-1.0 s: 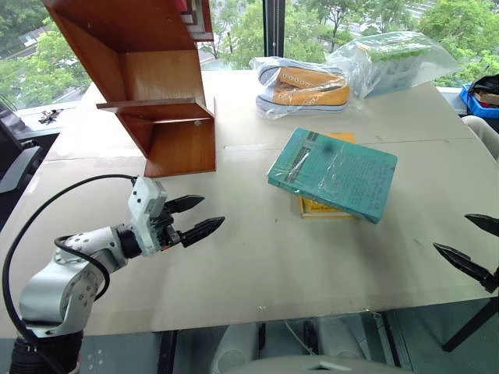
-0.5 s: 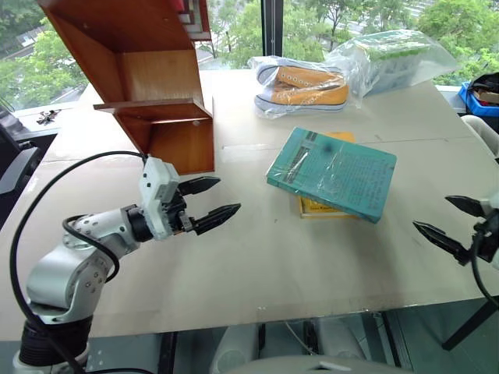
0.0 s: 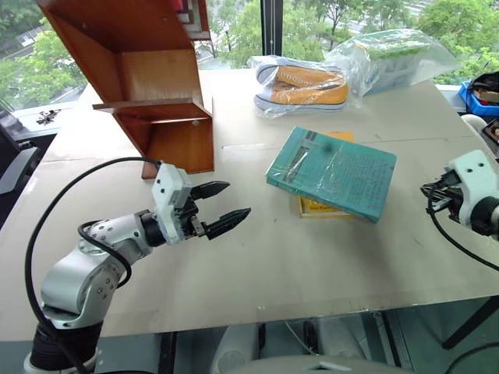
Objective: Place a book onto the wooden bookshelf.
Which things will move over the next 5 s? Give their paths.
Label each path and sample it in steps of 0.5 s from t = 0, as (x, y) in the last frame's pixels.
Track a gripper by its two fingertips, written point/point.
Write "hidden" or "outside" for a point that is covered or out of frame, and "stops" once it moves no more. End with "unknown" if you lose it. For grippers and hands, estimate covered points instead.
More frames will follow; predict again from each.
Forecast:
teal book in plastic wrap: (333, 171) (333, 171) (301, 164) (305, 165) (308, 164) (300, 156) (271, 97) (223, 42) (171, 57) (145, 77) (137, 84)
yellow paperback book: (332, 173) (332, 173) (319, 170) (323, 171) (327, 172) (324, 172) (325, 171) (324, 170) (320, 168) stops
left gripper: (230, 184)/(251, 209) (232, 196)/(249, 228) (228, 206)/(249, 234) (260, 196)/(263, 218) (284, 176)/(278, 197) (279, 159)/(274, 178) (261, 99)/(255, 112) (233, 40)/(227, 56) (203, 44)/(201, 65) (181, 51)/(186, 78) (145, 31)/(166, 79)
right gripper: (427, 188)/(420, 189) (402, 180)/(398, 188) (356, 167)/(352, 176) (381, 185)/(369, 216) (394, 198)/(374, 240) (393, 189)/(367, 227) (404, 153)/(376, 193) (406, 125)/(381, 170) (392, 119)/(369, 165) (395, 116)/(370, 162) (410, 107)/(384, 153)

